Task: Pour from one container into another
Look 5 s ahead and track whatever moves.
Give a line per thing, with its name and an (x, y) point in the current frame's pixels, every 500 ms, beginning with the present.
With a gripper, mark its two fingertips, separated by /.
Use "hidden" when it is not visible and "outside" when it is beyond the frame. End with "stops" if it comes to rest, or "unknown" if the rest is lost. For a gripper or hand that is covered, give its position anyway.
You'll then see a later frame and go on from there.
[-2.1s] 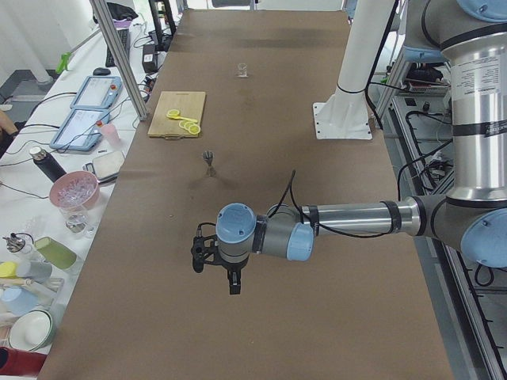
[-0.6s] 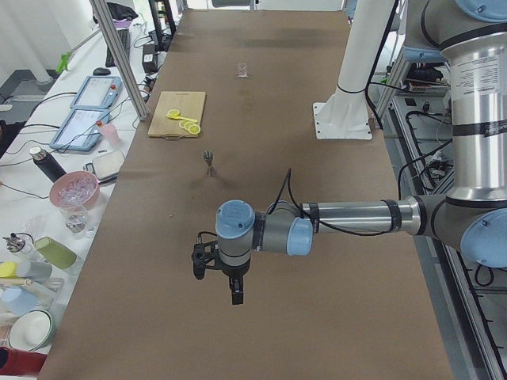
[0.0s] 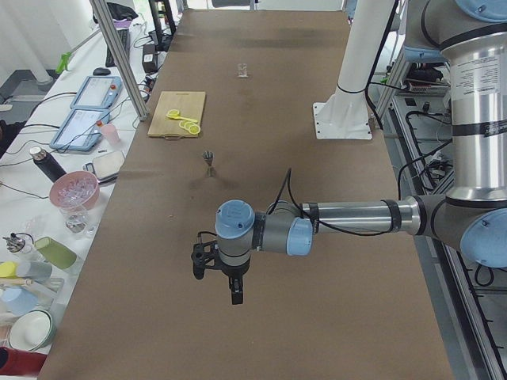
robot's left gripper: (236, 299)/(234, 270) (236, 298)/(234, 269) (235, 297)/(234, 268) (235, 297)/(233, 268) (233, 291)/(230, 262) (231, 257)/(226, 230) (220, 212)/(213, 190) (220, 168)/(211, 152) (227, 151)/(219, 136) (236, 145)/(230, 131) (240, 151)/(235, 137)
robot's right gripper: (257, 3)/outside (255, 2)/outside (255, 3)/outside (256, 7)/(252, 1) (256, 13)/(248, 10) (256, 21)/(247, 19) (257, 26)/(247, 24) (255, 30)/(245, 28) (254, 32)/(243, 32) (253, 36)/(240, 36) (256, 44)/(242, 43)

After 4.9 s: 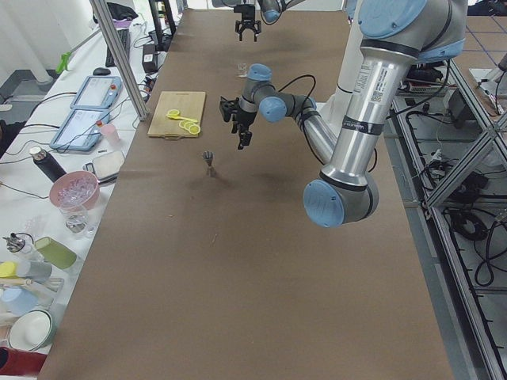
robot's left gripper: (240, 149)/(234, 135) (239, 155)/(235, 141) (230, 158)/(228, 143) (224, 162)/(221, 147) (222, 167)/(219, 153) (220, 171)/(217, 157) (217, 172)/(215, 157) (213, 171)/(211, 157) (212, 170)/(209, 156) (211, 171)/(207, 157) (211, 174)/(207, 160)
robot's right gripper: (255, 42)/(242, 42) (257, 49)/(243, 48) (258, 58)/(245, 56) (254, 64)/(241, 61) (250, 67)/(237, 63) (248, 68)/(236, 65) (248, 71)/(236, 68) stops

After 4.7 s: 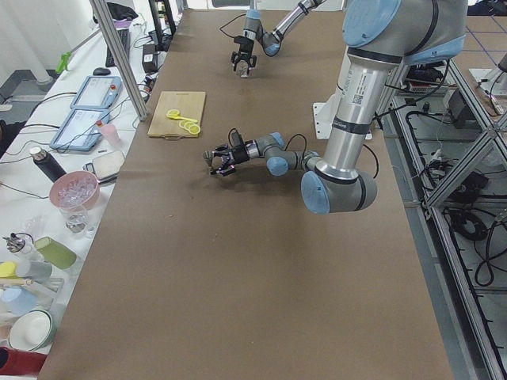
steel jigger: (209, 163) (209, 163) (209, 163) (209, 163) (209, 163) (209, 163) (209, 163) (209, 163) (206, 157) (202, 144) (206, 128)
robot's left gripper: (211, 173)/(207, 159) (211, 174)/(207, 160) (211, 173)/(208, 161) (209, 172)/(207, 162) (208, 172)/(206, 163) (208, 172)/(206, 163) (207, 170)/(205, 162) (206, 171)/(205, 166) (202, 163)/(201, 159) (199, 150)/(199, 147) (201, 131)/(202, 128)

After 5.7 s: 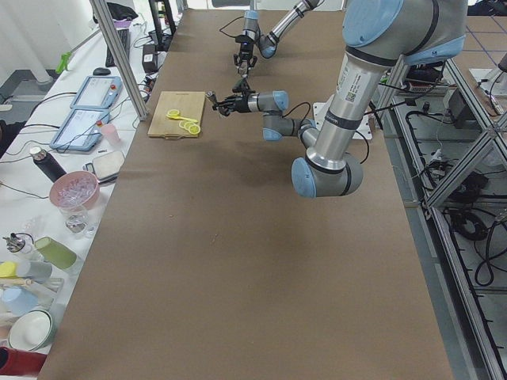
steel jigger: (215, 103) (234, 94) (244, 88) (245, 85) (246, 84) (248, 84) stops
small clear glass cup: (243, 70) (242, 69) (240, 66) (237, 61) (235, 56) (237, 53) (238, 53) (238, 54) (238, 54) (240, 56) (243, 59)
robot's left gripper: (213, 109)/(215, 106) (234, 95)/(236, 93) (241, 91)/(244, 89) (243, 88)/(246, 87) (243, 87)/(246, 86) (245, 87)/(248, 86) (249, 93)/(253, 91) (251, 93)/(254, 91) (249, 88)/(253, 87) stops
robot's right gripper: (247, 75)/(240, 74) (246, 73)/(239, 72) (245, 70)/(237, 69) (241, 67)/(234, 66) (239, 60)/(230, 59) (242, 57)/(233, 57) (245, 56)/(236, 56) (244, 56)/(235, 57) (244, 59)/(235, 60) (246, 61)/(236, 62) (247, 64)/(237, 65)

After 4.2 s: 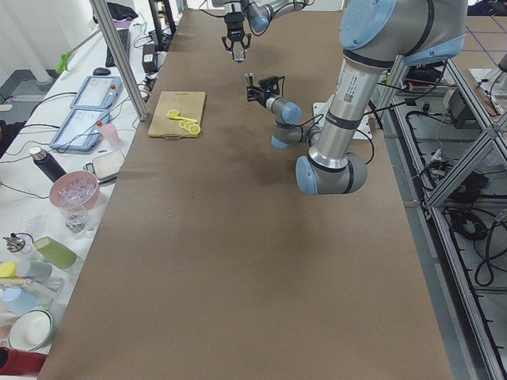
small clear glass cup: (238, 55) (241, 57) (244, 60) (245, 61) (246, 62) (248, 63) (247, 63) (246, 63) stops
robot's right gripper: (245, 59)/(235, 61) (246, 62)/(236, 63) (249, 65)/(239, 66) (251, 65)/(241, 66) (253, 65)/(243, 66) (254, 67)/(244, 68) (253, 68)/(243, 68) (251, 68)/(242, 68) (251, 68)/(241, 68) stops

